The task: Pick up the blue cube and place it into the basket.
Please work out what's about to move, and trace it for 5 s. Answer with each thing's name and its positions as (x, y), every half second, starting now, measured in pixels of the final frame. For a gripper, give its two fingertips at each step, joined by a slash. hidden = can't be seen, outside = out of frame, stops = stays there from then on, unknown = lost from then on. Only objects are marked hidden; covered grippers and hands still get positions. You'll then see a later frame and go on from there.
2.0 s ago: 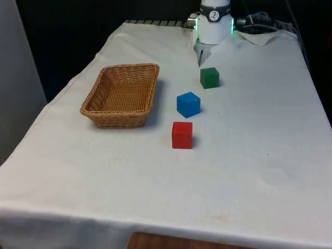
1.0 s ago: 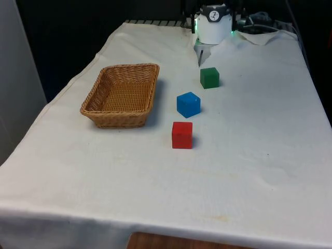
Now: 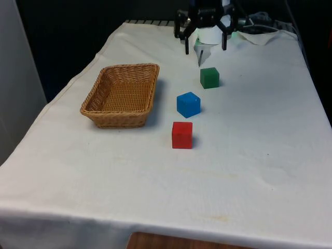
blue cube: (188, 105) (188, 105) (188, 105) (188, 105) (188, 105) (188, 105) (188, 104) (189, 102) (189, 101) (188, 90) (186, 78)
black two-finger gripper: (187, 54)/(224, 50) (184, 65)/(219, 61) (184, 78)/(218, 74) (178, 89)/(211, 84) (173, 98)/(205, 94) (175, 106)/(204, 101) (177, 107)/(202, 103) (178, 105)/(200, 99) (179, 103)/(199, 95) (178, 93)/(198, 85) (176, 82)/(196, 74)

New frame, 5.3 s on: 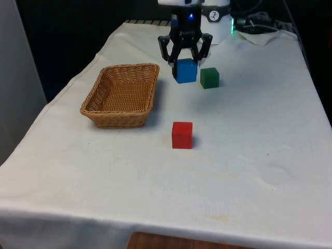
blue cube: (185, 71) (178, 64) (170, 57) (159, 53) (148, 52) (141, 57) (137, 65) (131, 73) (127, 79) (122, 85) (121, 87)
black two-finger gripper: (175, 75)/(196, 67) (167, 68)/(189, 63) (159, 62)/(181, 60) (148, 57)/(170, 57) (137, 56)/(159, 57) (130, 60)/(152, 61) (127, 68)/(148, 70) (121, 76)/(142, 78) (117, 81)/(137, 84) (112, 86)/(132, 89) (112, 89)/(131, 92)

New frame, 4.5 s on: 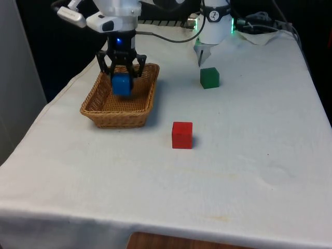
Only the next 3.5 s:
blue cube: (122, 85) (121, 87) (121, 90) (123, 93) stops
black two-finger gripper: (112, 86)/(132, 89) (112, 89)/(131, 92) (110, 90)/(132, 93) (106, 86)/(137, 89) (105, 80)/(137, 82) (108, 72)/(140, 74) (112, 64)/(146, 65) (117, 56)/(152, 55)

